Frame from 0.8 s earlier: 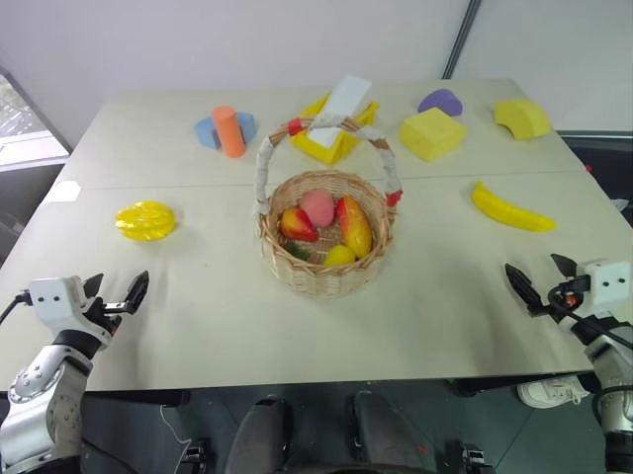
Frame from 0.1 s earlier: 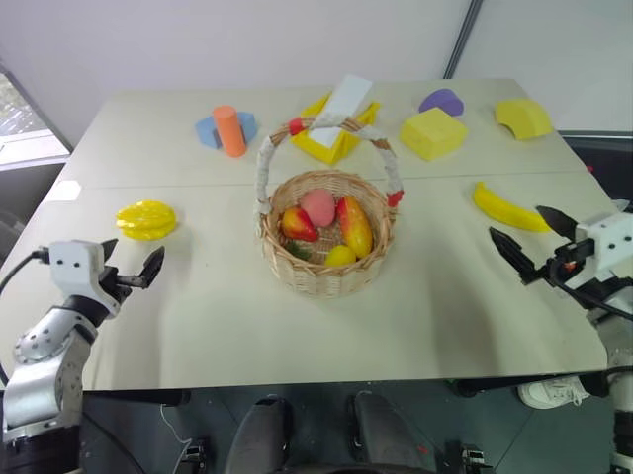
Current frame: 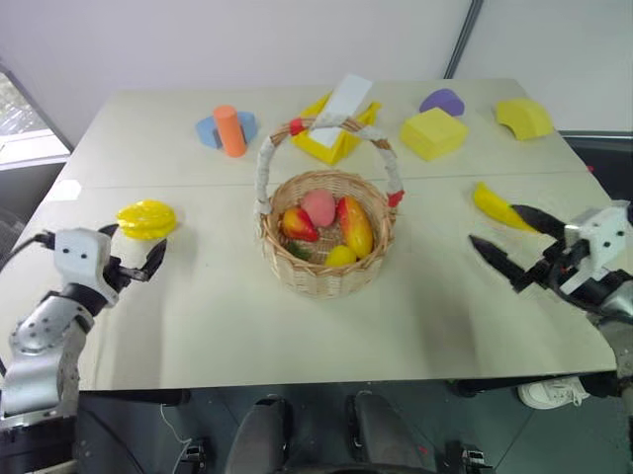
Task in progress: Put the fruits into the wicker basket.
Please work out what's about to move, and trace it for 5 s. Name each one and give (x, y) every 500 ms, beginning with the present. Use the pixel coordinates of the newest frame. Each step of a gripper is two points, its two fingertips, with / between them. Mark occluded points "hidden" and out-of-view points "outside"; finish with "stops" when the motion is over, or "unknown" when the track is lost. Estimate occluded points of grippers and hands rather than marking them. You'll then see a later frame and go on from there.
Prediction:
yellow starfruit: (146, 220) (146, 220) (147, 218) (147, 215) (201, 216) (288, 223) (318, 244) (314, 246) stops
yellow banana: (510, 210) (510, 210) (510, 210) (510, 210) (510, 210) (510, 210) (510, 209) (508, 207) (503, 200) (450, 235) (360, 219)
left gripper: (119, 224)/(166, 239) (112, 206)/(149, 241) (123, 202)/(150, 233) (134, 198)/(151, 225) (186, 194)/(206, 219) (271, 192)/(293, 223) (311, 195)/(341, 238) (328, 212)/(356, 257) (317, 207)/(345, 250) (263, 204)/(289, 243) (252, 211)/(278, 251)
right gripper: (469, 235)/(510, 204) (361, 258)/(386, 202) (352, 256)/(376, 199) (342, 255)/(366, 196) (361, 243)/(388, 189) (396, 226)/(427, 180) (444, 220)/(475, 188) (490, 221)/(507, 200) (499, 216)/(515, 201) (453, 261)/(466, 238) (361, 240)/(371, 217)

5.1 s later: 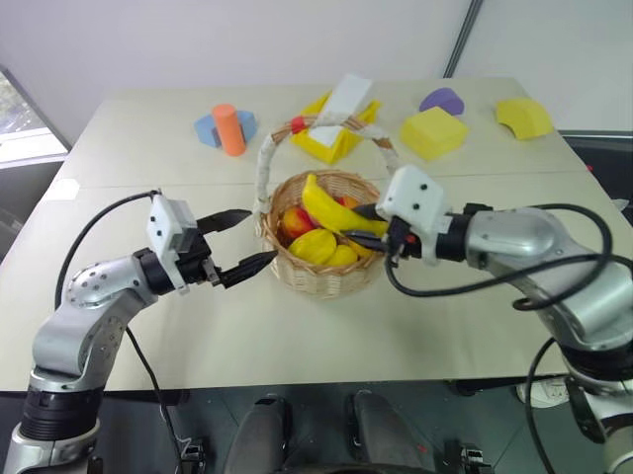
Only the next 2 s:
yellow starfruit: (313, 247) (310, 247) (314, 243) (380, 206) (454, 181)
yellow banana: (341, 212) (332, 221) (332, 221) (404, 192) (487, 175)
wicker basket: (326, 217) (326, 217) (331, 211) (407, 182) (489, 165)
left gripper: (252, 212)/(278, 253) (261, 208)/(287, 249) (267, 208)/(294, 247) (274, 209)/(302, 247) (281, 206)/(308, 245)
right gripper: (340, 232)/(350, 209) (376, 238)/(397, 207) (388, 213)/(406, 196) (460, 181)/(468, 173) (542, 178)/(547, 168)

